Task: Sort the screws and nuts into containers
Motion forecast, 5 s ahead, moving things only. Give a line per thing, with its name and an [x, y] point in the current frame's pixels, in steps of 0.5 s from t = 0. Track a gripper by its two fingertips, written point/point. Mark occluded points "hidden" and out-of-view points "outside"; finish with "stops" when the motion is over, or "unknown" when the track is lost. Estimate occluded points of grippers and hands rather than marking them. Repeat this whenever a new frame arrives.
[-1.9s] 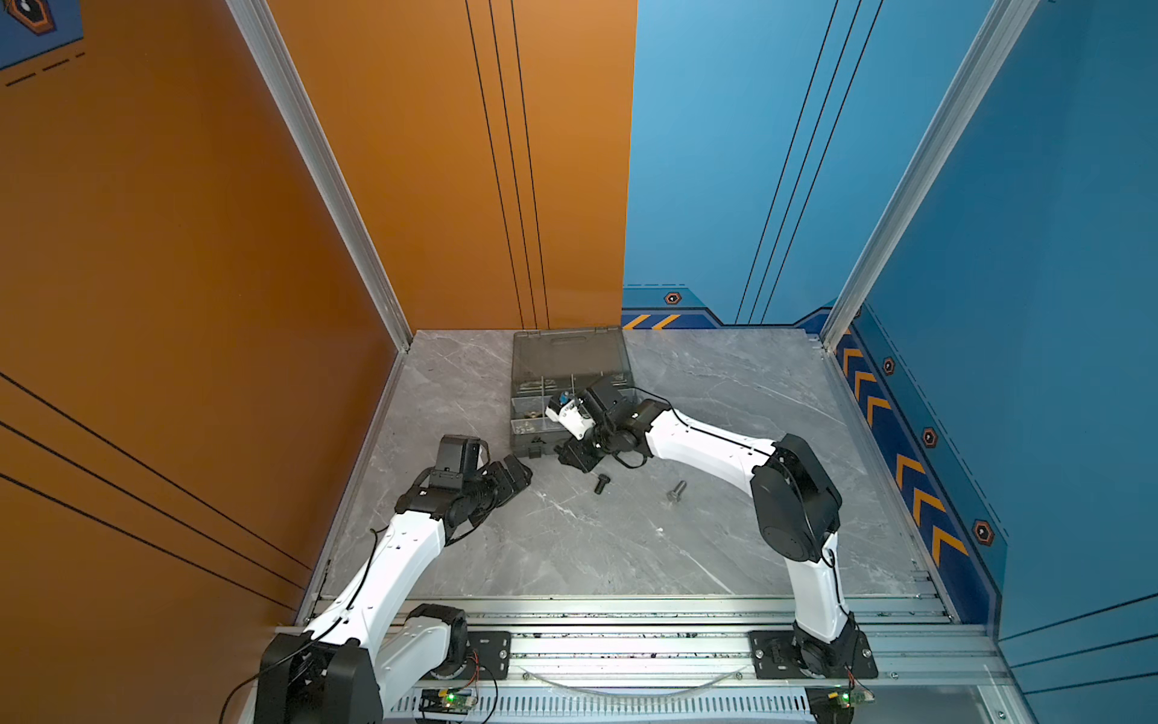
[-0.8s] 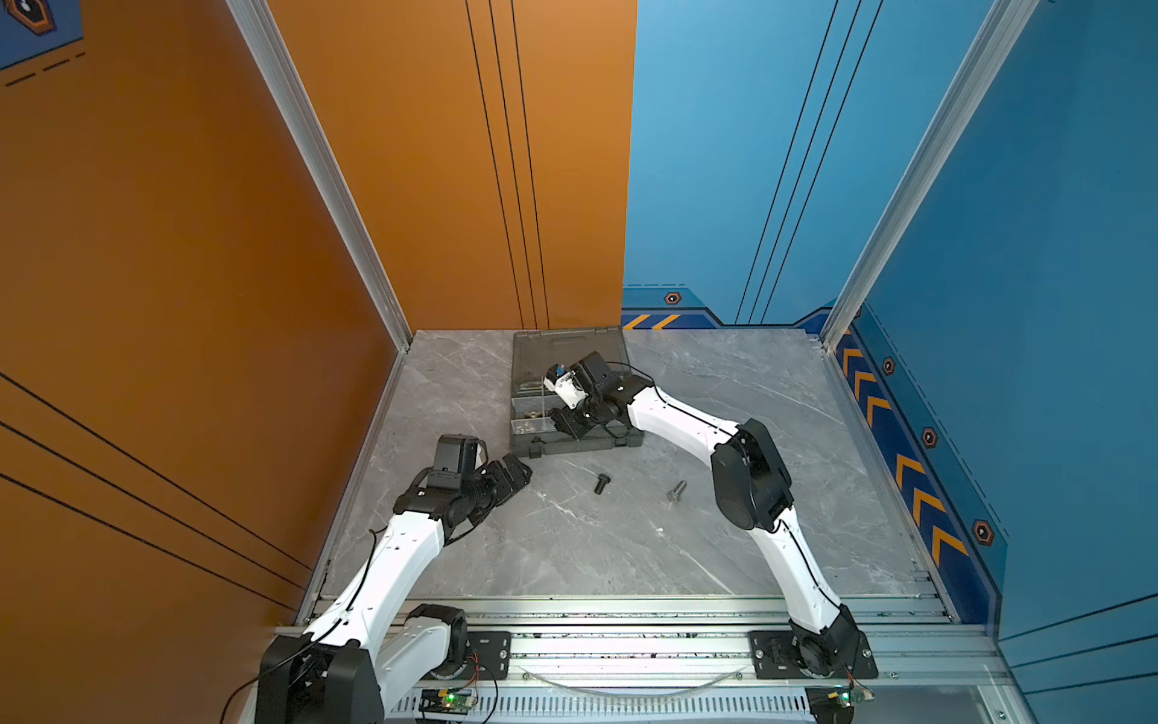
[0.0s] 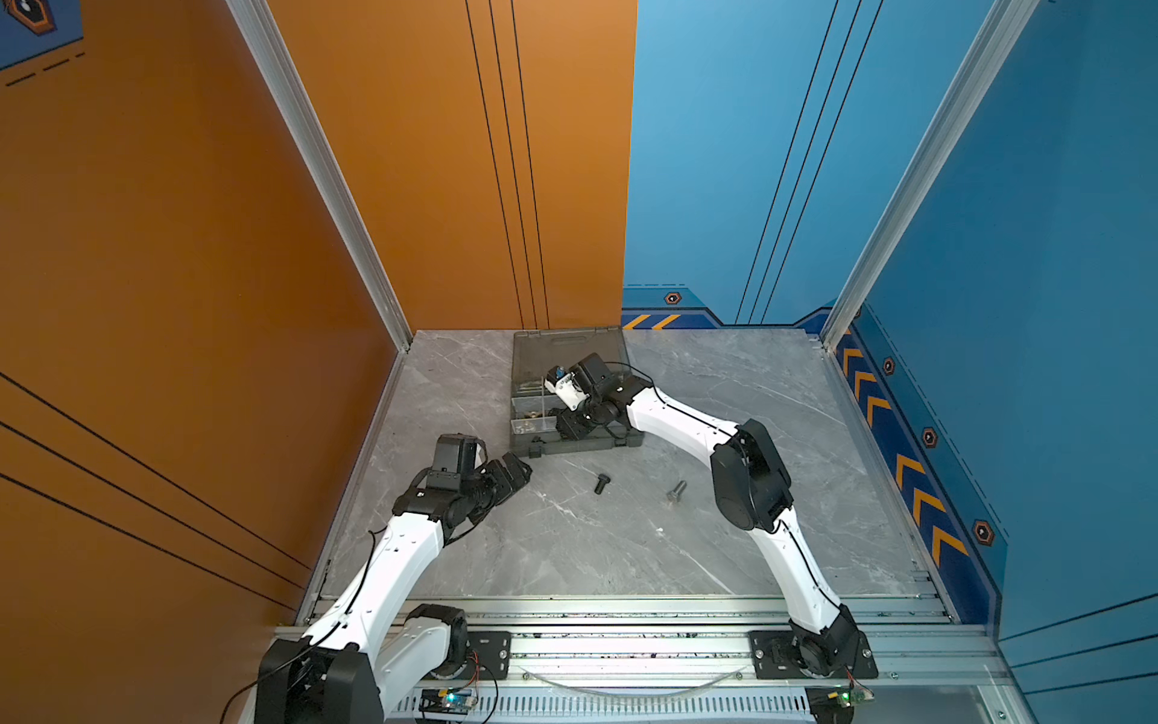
black bolt: [601, 483] [601, 483] [601, 483] [601, 483] [601, 483] hidden hidden [592, 478] [568, 433] hidden hidden
robot's right gripper: [559, 428]/[571, 417] [595, 457]/[607, 442] [613, 476]/[619, 458] [602, 487]/[606, 471] [602, 491]/[606, 476] [597, 500]/[600, 486] [595, 502]/[596, 494] [601, 489]/[603, 483] [577, 436]/[580, 430] [558, 427]/[563, 422] [554, 430]/[563, 421]

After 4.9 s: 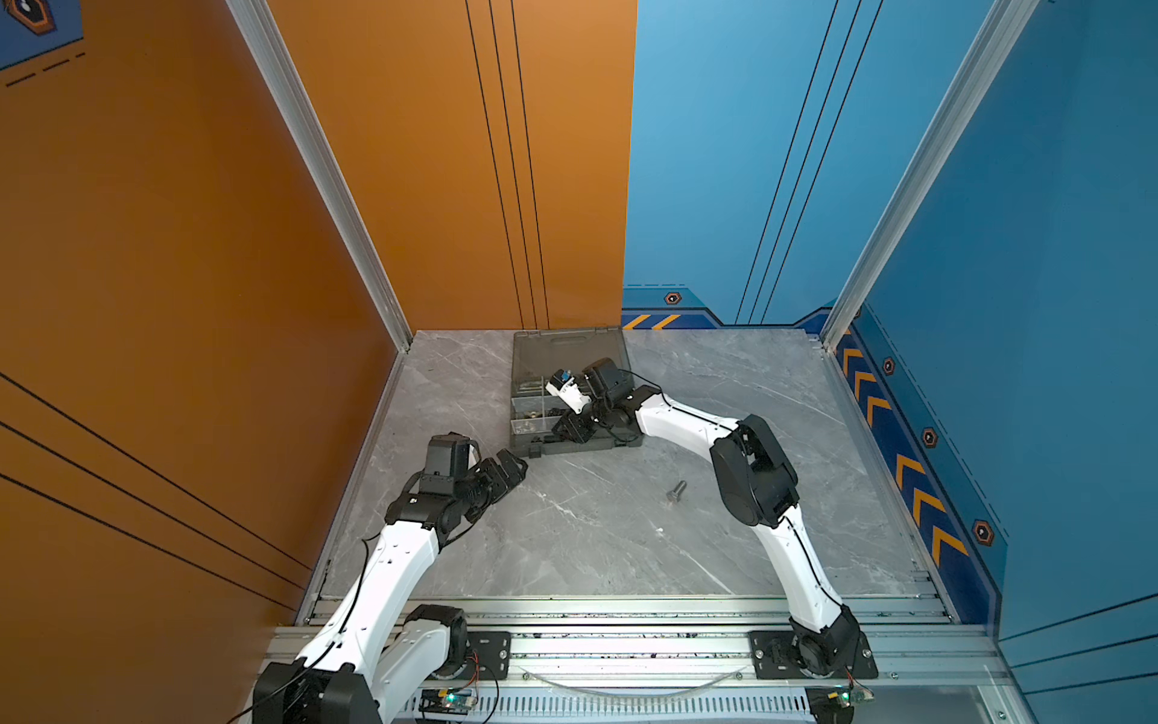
robot's right gripper: [554, 431]/[562, 423] [558, 425]/[570, 414] [604, 430]/[623, 415] [661, 472]/[686, 462] [665, 469]/[695, 472] [661, 483]/[690, 489] [658, 494]/[684, 498] [661, 497]/[674, 498] [661, 490]/[670, 489] [628, 421]/[636, 418] [606, 424]/[610, 418]

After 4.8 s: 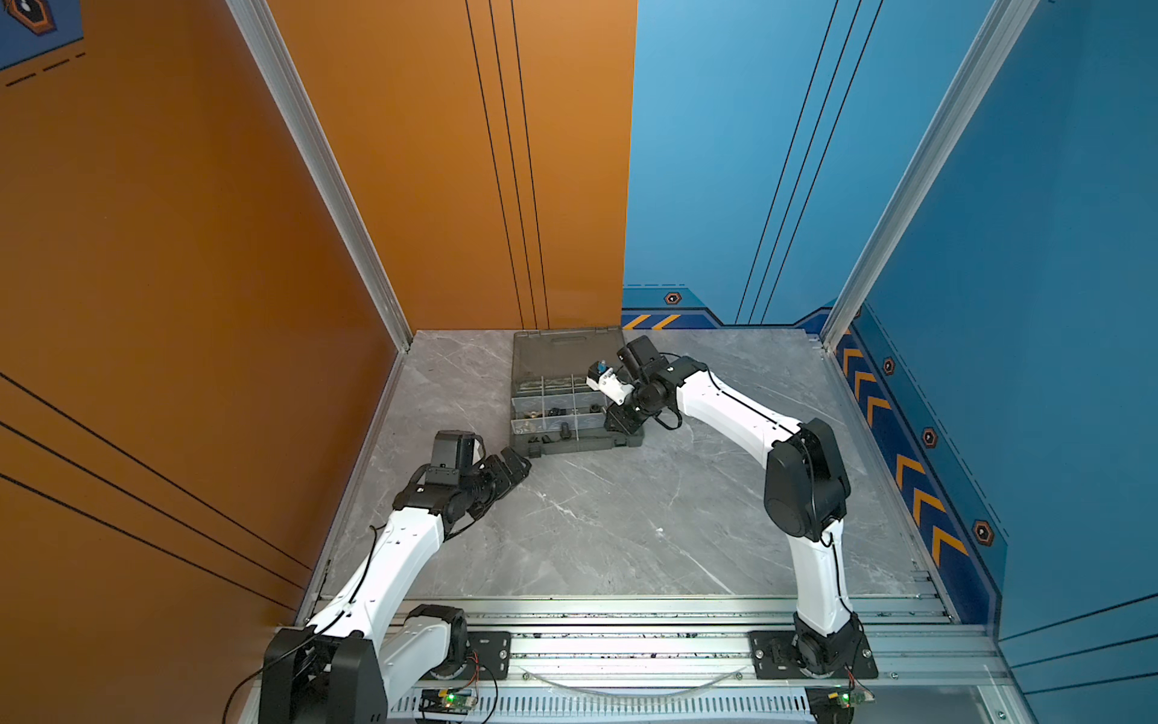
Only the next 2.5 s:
robot's left gripper: [498, 493]/[529, 464] [498, 493]/[529, 464] [498, 490]/[529, 462] [492, 463]/[528, 441] [464, 426]/[507, 412] [443, 434]/[489, 429]
robot's right gripper: [608, 426]/[614, 420] [610, 431]/[614, 425] [613, 430]/[622, 417] [653, 404]/[670, 390] [742, 414]/[768, 410] [745, 438]/[770, 438]

